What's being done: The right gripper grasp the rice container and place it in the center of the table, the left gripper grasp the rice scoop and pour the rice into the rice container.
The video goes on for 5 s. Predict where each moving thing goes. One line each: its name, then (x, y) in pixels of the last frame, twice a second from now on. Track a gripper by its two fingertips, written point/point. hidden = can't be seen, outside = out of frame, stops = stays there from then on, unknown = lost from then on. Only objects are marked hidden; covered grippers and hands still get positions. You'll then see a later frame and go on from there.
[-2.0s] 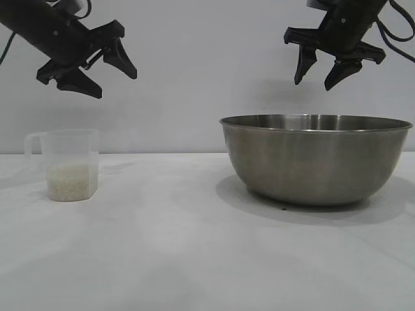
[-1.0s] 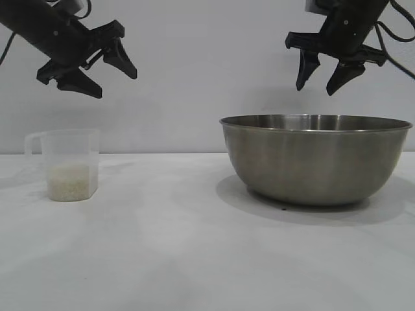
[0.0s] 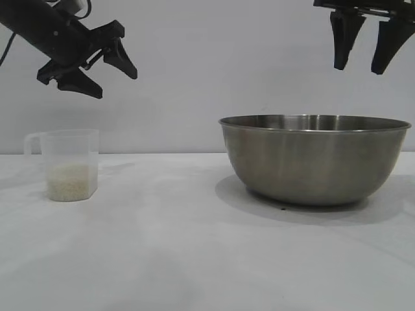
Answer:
steel bowl: (316, 159) (316, 159) (313, 159) (291, 156) (251, 135) (238, 147) (226, 158) (216, 167) stops
right gripper: (339, 69)/(377, 73) (360, 113)/(399, 117) (370, 154)/(397, 158) (364, 150)/(373, 152) (327, 130)/(333, 131) (315, 124)/(334, 129) (303, 119)/(335, 127) (294, 115)/(336, 125) outside outside outside

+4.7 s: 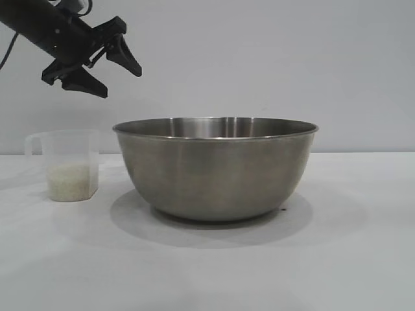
left gripper: (106, 96)/(140, 75) (106, 96)/(140, 75) (107, 96)/(141, 74) (99, 76)/(130, 60) (89, 51)/(115, 41) (13, 29)/(52, 15) outside outside outside outside outside

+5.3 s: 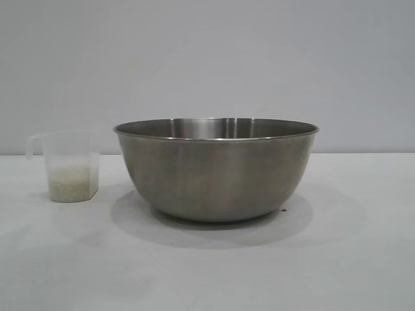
clear plastic measuring cup: (69, 165) (69, 165) (69, 165) (69, 165) (69, 165) (69, 165) (69, 165) (69, 165) (69, 165) (72, 165) (78, 165)
left gripper: outside outside outside outside (11, 157)/(4, 120) (27, 147)/(29, 126) (29, 151)/(30, 132) (30, 155)/(32, 138) (33, 158)/(35, 143) (42, 159)/(40, 144) (51, 154)/(48, 144)

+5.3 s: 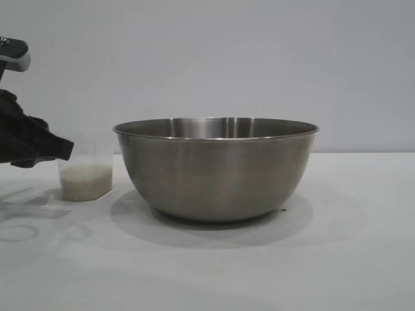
clear plastic measuring cup: (83, 165) (89, 160) (96, 131) (135, 82) (151, 81) (167, 81) (177, 83) (182, 84) (198, 85) stops
left gripper: (56, 146)/(54, 141) (66, 138)/(65, 134) (74, 108)/(73, 104) (121, 54)/(121, 48) (143, 50)/(147, 43) (163, 48)/(171, 41) (179, 48)/(188, 40) (191, 48)/(199, 40) (212, 49)/(221, 41) (216, 50)/(226, 42) (217, 51)/(228, 43)

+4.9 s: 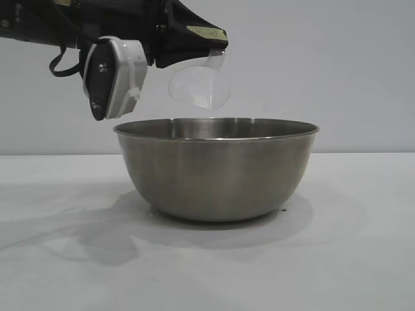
clear plastic measuring cup: (199, 84) (200, 81) (182, 68) (147, 57) (110, 68) (81, 105) (74, 141) (75, 164) (78, 166) stops
left gripper: (217, 51)/(228, 43) (213, 46)/(223, 38) (188, 34)/(194, 25) (142, 29)/(145, 22) (93, 44)/(94, 40) (58, 81)/(58, 77) (50, 116)/(50, 112) (49, 139)/(49, 135) (51, 150)/(49, 140) (43, 160)/(41, 139) (33, 142)/(25, 123)

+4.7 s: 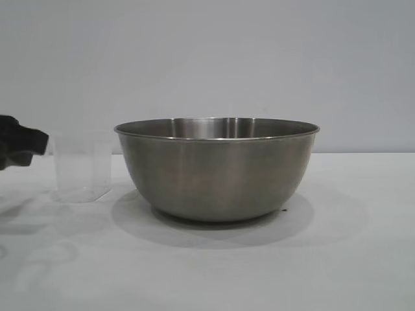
left gripper: (32, 160)/(32, 140) (35, 128)/(20, 109) (66, 103)/(42, 93) (97, 78)/(64, 76) (77, 55)/(40, 53) outside outside outside outside outside outside

